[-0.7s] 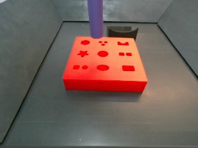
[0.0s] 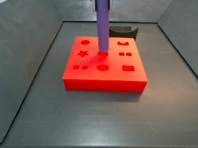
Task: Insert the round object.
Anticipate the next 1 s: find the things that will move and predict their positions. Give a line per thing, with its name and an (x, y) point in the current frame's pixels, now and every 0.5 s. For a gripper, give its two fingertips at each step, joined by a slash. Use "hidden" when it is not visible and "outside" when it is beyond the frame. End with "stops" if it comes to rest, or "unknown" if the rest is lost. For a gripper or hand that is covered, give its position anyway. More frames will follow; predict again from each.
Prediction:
purple cylindrical peg: (103, 24) (103, 32) (102, 36)
robot gripper: (95, 11)/(111, 11) (95, 20)/(110, 20) (95, 24)/(109, 24)

